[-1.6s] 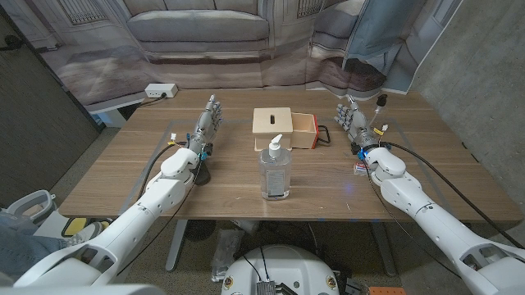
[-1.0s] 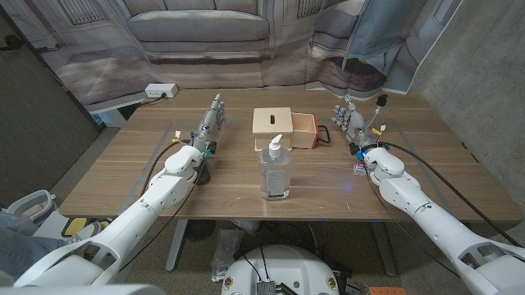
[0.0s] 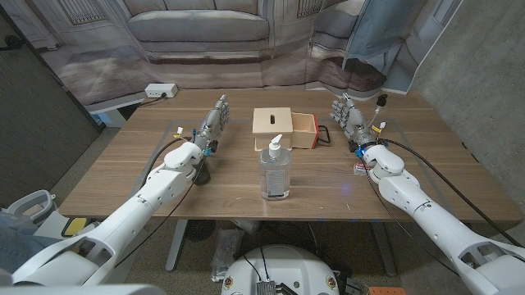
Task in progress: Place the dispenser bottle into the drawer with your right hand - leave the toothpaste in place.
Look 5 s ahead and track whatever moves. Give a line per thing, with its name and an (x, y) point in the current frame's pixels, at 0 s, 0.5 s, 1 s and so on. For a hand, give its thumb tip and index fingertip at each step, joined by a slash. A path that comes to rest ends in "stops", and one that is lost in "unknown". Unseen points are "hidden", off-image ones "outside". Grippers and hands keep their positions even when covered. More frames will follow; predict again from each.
right robot hand: (345, 93)/(335, 102) (345, 91)/(335, 99) (345, 88)/(335, 95) (347, 84)/(337, 92) (350, 80)/(340, 87) (353, 73)/(343, 81) (361, 66)/(349, 74) (368, 61)/(356, 67) (374, 57)/(361, 63) (381, 55)/(368, 61) (388, 54)/(375, 60)

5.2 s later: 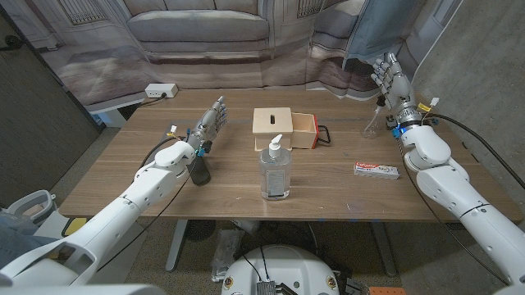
left robot hand: (222, 97)/(224, 104) (222, 96)/(223, 103) (222, 95)/(224, 103) (222, 94)/(224, 102) (223, 93)/(225, 100) (224, 90)/(226, 98) (226, 86)/(228, 94) (227, 86)/(230, 93) (227, 84)/(229, 92) stops
right robot hand: (391, 54)/(378, 60) (396, 55)/(383, 61) (400, 57)/(389, 63) (403, 59)/(393, 66) (406, 61)/(398, 69) (408, 65)/(402, 72) (409, 69)/(405, 75) (403, 73)/(409, 79) (398, 76)/(407, 78) (393, 79)/(406, 77) (389, 83)/(404, 79)

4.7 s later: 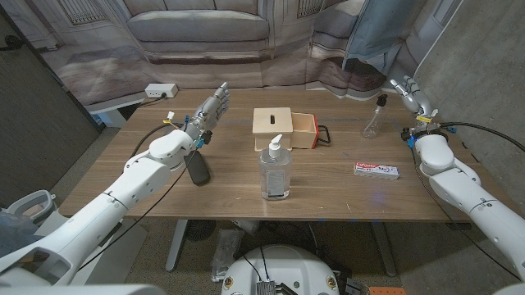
right robot hand: (391, 80)/(405, 77) (388, 86)/(404, 80) (384, 91)/(402, 84) (380, 94)/(400, 87) (377, 97)/(398, 90) (374, 99)/(395, 93) (370, 101)/(391, 94) (367, 103)/(388, 96) (365, 104)/(386, 97) (363, 105)/(384, 99) (361, 108)/(381, 101)

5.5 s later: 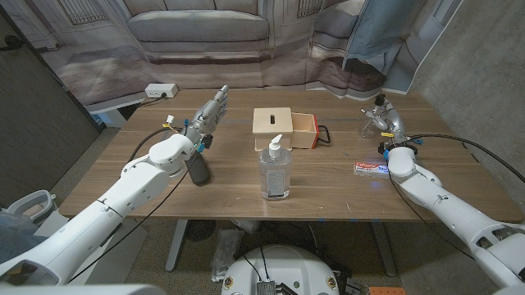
clear dispenser bottle with black pump: (373, 118) (372, 118) (372, 118) (372, 119) (372, 118) (372, 116) (372, 113) (373, 111) (375, 109) (376, 106) (375, 103)
right robot hand: (362, 110)/(380, 103) (363, 110)/(378, 105) (363, 110)/(378, 105) (363, 110)/(378, 106) (362, 109)/(378, 105) (362, 107)/(378, 103) (362, 104)/(378, 100) (362, 101)/(380, 97) (364, 99)/(381, 94) (365, 96)/(383, 91) (364, 93)/(382, 88)

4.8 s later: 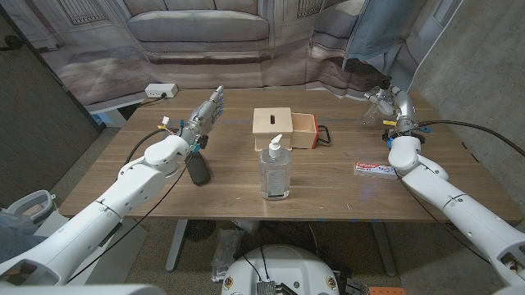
clear dispenser bottle with black pump: (376, 104) (373, 102) (370, 98) (367, 95) (363, 93) (359, 93) (358, 95) (353, 94) (348, 93) (343, 93) (338, 93)
right robot hand: (365, 94)/(382, 89) (363, 92)/(381, 86) (361, 89)/(377, 83) (358, 86)/(374, 80) (354, 83)/(370, 76) (350, 84)/(367, 76) (348, 86)/(365, 78) (344, 85)/(360, 76) (339, 84)/(355, 75) (335, 84)/(350, 75) (330, 84)/(345, 75)

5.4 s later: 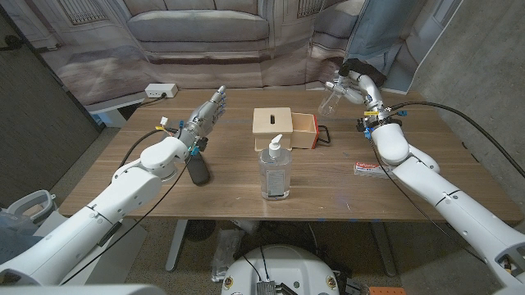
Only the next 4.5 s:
clear dispenser bottle with black pump: (334, 93) (329, 91) (323, 90) (319, 90) (314, 91) (310, 93) (309, 95) (308, 96) (307, 99) (306, 102)
right robot hand: (326, 84)/(341, 75) (322, 83)/(336, 73) (317, 83)/(331, 72) (311, 82)/(326, 71) (306, 82)/(321, 72) (303, 83)/(316, 73) (301, 86)/(315, 76) (300, 89)/(313, 78) (300, 91)/(312, 81) (298, 93)/(311, 83)

